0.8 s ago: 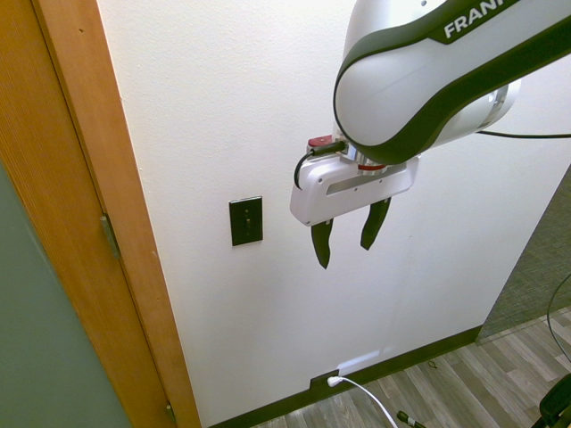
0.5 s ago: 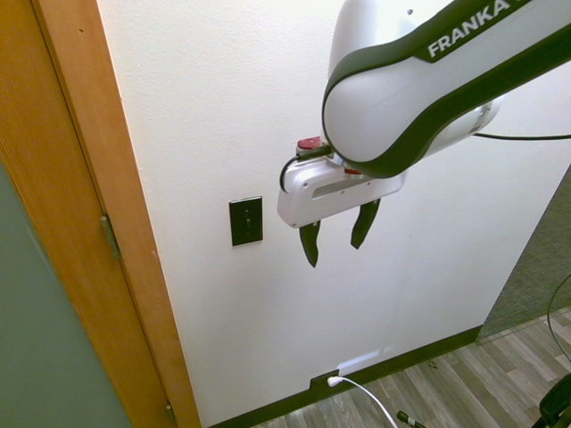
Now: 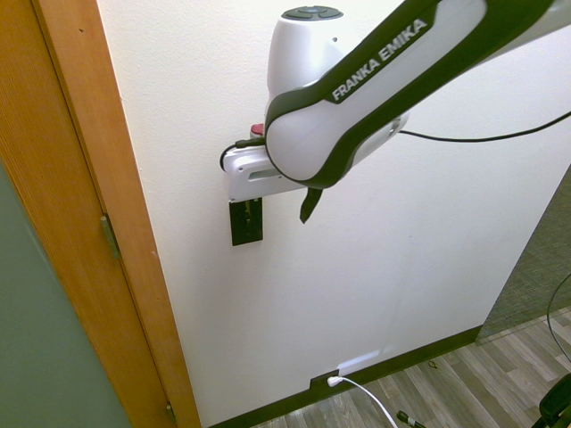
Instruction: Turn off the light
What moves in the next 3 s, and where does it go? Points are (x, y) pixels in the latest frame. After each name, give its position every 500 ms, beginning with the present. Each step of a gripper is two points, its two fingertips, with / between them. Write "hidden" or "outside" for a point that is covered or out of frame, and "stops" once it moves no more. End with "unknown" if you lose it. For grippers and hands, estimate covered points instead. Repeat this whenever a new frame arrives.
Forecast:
robot gripper: (255, 238)/(303, 223) (239, 233)/(281, 221) (239, 225)/(266, 218) (245, 219)/(256, 217) (248, 220)/(251, 219) (246, 226)/(250, 225) (245, 237)/(249, 236)

